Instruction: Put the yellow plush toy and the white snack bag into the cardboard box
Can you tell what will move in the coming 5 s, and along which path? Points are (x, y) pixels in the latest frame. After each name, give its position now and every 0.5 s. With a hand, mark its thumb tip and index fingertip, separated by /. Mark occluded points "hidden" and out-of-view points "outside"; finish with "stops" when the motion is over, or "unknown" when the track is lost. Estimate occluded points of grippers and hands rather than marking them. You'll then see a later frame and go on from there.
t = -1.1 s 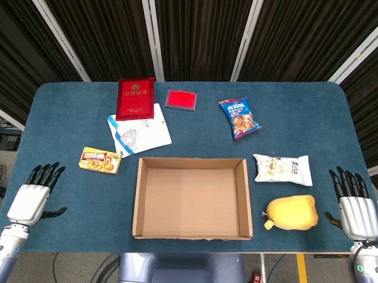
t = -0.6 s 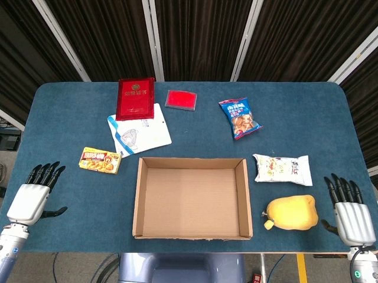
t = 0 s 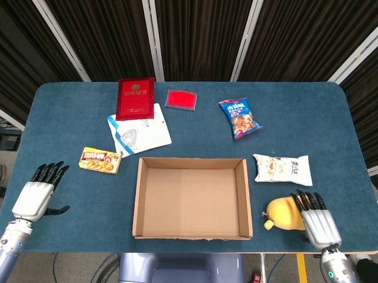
yellow plush toy: (291, 213) (289, 209) (287, 199) (276, 190) (232, 197) (222, 199) stops
white snack bag: (283, 169) (283, 169) (283, 169) (283, 169) (283, 169) (283, 169) (283, 169) (283, 169) (281, 168) (275, 162) (274, 161)
right robot hand: (302, 237)/(292, 194) (295, 225)/(284, 193) (291, 212)/(280, 186) (277, 204)/(265, 177) (233, 213)/(219, 183) (238, 212)/(217, 173) (286, 196)/(271, 153) (305, 186)/(292, 146) (294, 184)/(280, 150) (280, 174)/(268, 150) (275, 165)/(267, 152)

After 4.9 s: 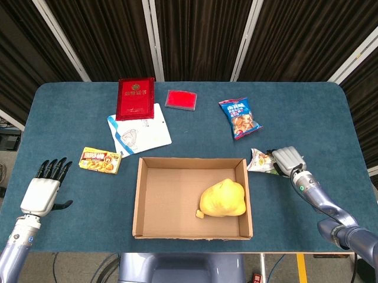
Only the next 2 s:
white snack bag: (274, 162) (275, 159) (260, 153) (220, 175) (201, 194)
right robot hand: (275, 166)/(267, 153) (275, 162)/(267, 147) (260, 161)/(249, 142) (219, 186)/(206, 163) (200, 209)/(180, 175)

